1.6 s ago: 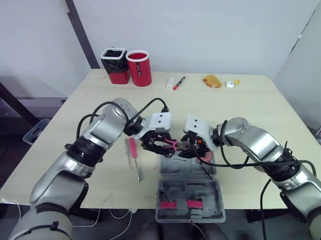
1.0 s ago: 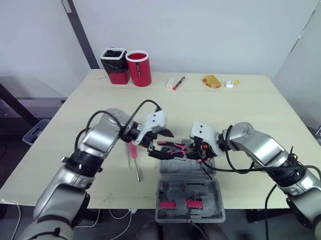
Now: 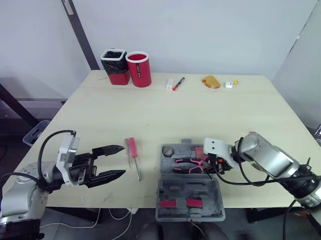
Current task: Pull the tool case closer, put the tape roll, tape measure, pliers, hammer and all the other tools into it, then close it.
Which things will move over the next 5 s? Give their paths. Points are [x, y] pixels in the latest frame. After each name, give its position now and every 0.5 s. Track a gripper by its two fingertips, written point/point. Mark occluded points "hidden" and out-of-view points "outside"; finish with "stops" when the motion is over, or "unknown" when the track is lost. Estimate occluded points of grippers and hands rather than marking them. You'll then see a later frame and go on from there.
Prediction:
pink and black pliers: [193, 166] [186, 166] [181, 166] stops
left gripper: [125, 148]/[126, 171] [127, 148]/[129, 172] [130, 149]/[132, 172] [132, 150]/[134, 173] [132, 151]/[135, 173] [129, 152]/[138, 169] [118, 163]/[131, 173] [104, 174]/[121, 180] [112, 177]/[126, 181] [132, 176]/[142, 180] [153, 176]/[158, 178]
right gripper: [204, 164]/[204, 169] [197, 164]/[196, 169] [190, 164]/[190, 169] [186, 163]/[186, 168] [183, 164]/[183, 170] [185, 164]/[185, 168] [222, 165]/[215, 173] [271, 177]/[255, 187] [273, 184]/[257, 191] [247, 181]/[239, 186] [222, 178]/[220, 181]

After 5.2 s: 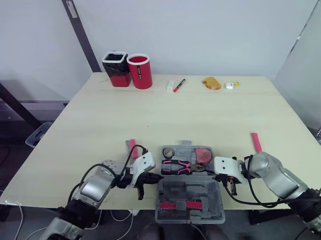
pink and black pliers: [182, 168] [181, 162] [181, 155] [182, 152] stops
grey tool case: [190, 184] [188, 178] [188, 171] [189, 167] stops
left gripper: [161, 176]/[164, 178] [161, 169]/[164, 170] [163, 162]/[165, 164] [163, 159]/[166, 161] [162, 158]/[165, 160] [162, 157]/[165, 159] [159, 158]/[161, 159] [145, 157]/[151, 159] [122, 154]/[135, 158] [105, 152]/[123, 156] [110, 152]/[126, 154]
right gripper: [212, 176]/[213, 179] [210, 170]/[211, 172] [210, 164]/[211, 166] [209, 160]/[210, 162] [209, 159]/[210, 161] [208, 158]/[209, 160] [211, 159]/[211, 161] [221, 159]/[219, 165] [236, 158]/[229, 172] [246, 155]/[235, 177] [233, 148]/[224, 171]

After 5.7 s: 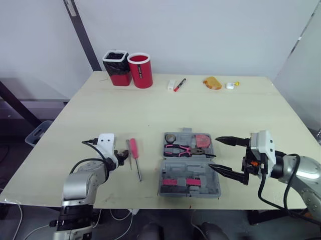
clear tester screwdriver: [128, 153] [132, 151] [129, 151] [121, 160] [119, 167] [116, 174] [115, 177] [115, 177] [115, 177] [114, 178] [112, 179]
left gripper: [116, 151]/[129, 151] [124, 149]/[135, 149] [125, 149]/[132, 149] [125, 157]/[127, 170] [109, 159]/[118, 170] [93, 160]/[110, 169] [99, 159]/[113, 165] [120, 155]/[124, 158] [126, 163]/[128, 170] [126, 173]/[124, 184] [121, 170]/[118, 187]
right gripper: [215, 139]/[208, 164] [215, 139]/[208, 164] [216, 139]/[209, 164] [213, 142]/[208, 169] [212, 145]/[207, 173] [211, 147]/[206, 177] [210, 149]/[206, 178] [210, 149]/[207, 179] [211, 150]/[208, 179] stops

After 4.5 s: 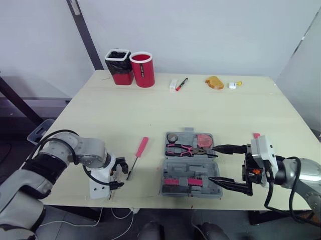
clear tester screwdriver: [114, 178] [112, 179] [122, 169] [120, 164] [120, 164] [120, 164] [119, 164] [123, 163] [126, 162] stops
left gripper: [126, 173]/[124, 184] [121, 170]/[118, 187] [129, 157]/[132, 170] [115, 160]/[115, 167] [116, 160]/[118, 166] [116, 160]/[120, 165] [116, 160]/[122, 164] [110, 156]/[123, 161] [104, 152]/[124, 158] [111, 158]/[126, 159] [118, 162]/[130, 161]

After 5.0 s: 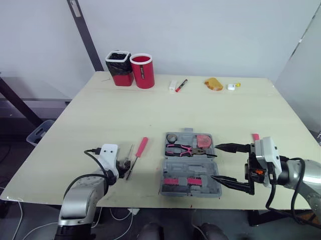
clear tester screwdriver: [126, 162] [127, 161] [125, 161] [144, 159] [164, 156] [177, 160] [184, 165] stops
left gripper: [118, 162]/[130, 161] [121, 160]/[130, 160] [123, 160]/[127, 160] [143, 157]/[146, 158] [164, 154]/[166, 156] [175, 159]/[176, 162] [182, 164]/[183, 167] [185, 161]/[186, 164] [186, 162]/[187, 165] [183, 159]/[184, 161] [184, 156]/[185, 158]
right gripper: [214, 146]/[211, 176] [214, 145]/[210, 173] [214, 143]/[210, 173] [220, 143]/[215, 173] [227, 144]/[221, 174] [241, 150]/[235, 180] [253, 157]/[247, 186] [253, 158]/[246, 187] [253, 159]/[244, 187] [251, 159]/[242, 187] [248, 160]/[239, 187]

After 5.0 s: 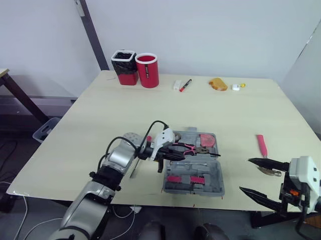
pink-handled hammer: [260, 155] [260, 155] [260, 155] [260, 155] [260, 155] [260, 155] [260, 155] [260, 155] [260, 155] [256, 159] [243, 153]
left gripper: [184, 156]/[185, 158] [187, 160]/[189, 162] [184, 160]/[186, 162] [145, 152]/[148, 154] [106, 172]/[120, 178] [124, 158]/[137, 172] [146, 144]/[156, 163] [155, 144]/[163, 165] [160, 145]/[167, 168] [159, 147]/[166, 171] [154, 149]/[160, 175]
right gripper: [248, 160]/[239, 187] [246, 157]/[237, 184] [243, 154]/[232, 179] [239, 149]/[224, 162] [273, 173]/[255, 182] [273, 159]/[255, 164] [266, 146]/[251, 148] [266, 152]/[255, 153] [264, 156]/[256, 158] [259, 159]/[252, 161] [248, 154]/[241, 156]

